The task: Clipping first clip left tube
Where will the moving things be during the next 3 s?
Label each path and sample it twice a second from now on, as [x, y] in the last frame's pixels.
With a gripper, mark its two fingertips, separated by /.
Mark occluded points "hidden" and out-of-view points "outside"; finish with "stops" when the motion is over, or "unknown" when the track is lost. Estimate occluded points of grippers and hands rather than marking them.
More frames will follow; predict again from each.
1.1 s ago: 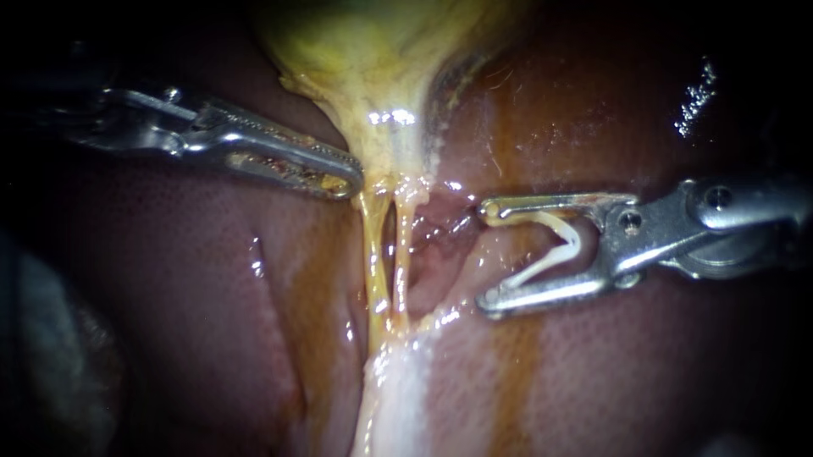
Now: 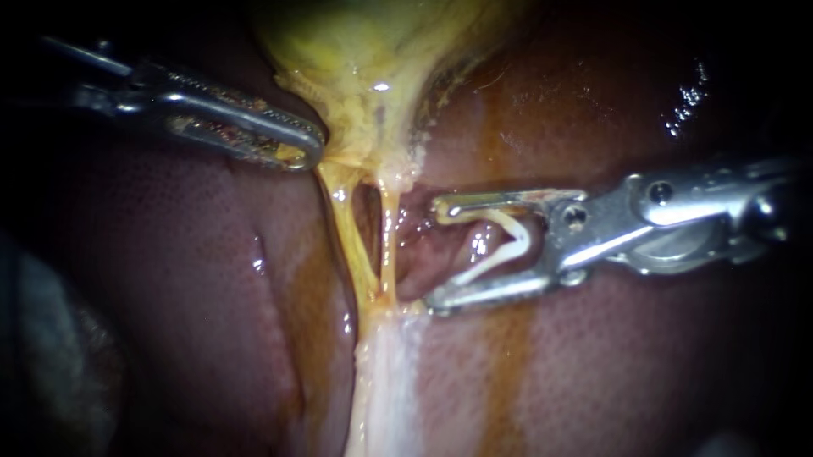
white surgical clip: [486, 250] [447, 271] [408, 292] [369, 311] [338, 320] [329, 324] [328, 318]
yellow cystic duct: [352, 244] [352, 245] [353, 246] [350, 247] [336, 247] stops
right gripper: [434, 209]/[426, 305] [395, 233]/[391, 325] [355, 258]/[356, 345] [317, 279]/[320, 364] [289, 292]/[287, 372] [277, 307]/[272, 364] [274, 317]/[273, 343]

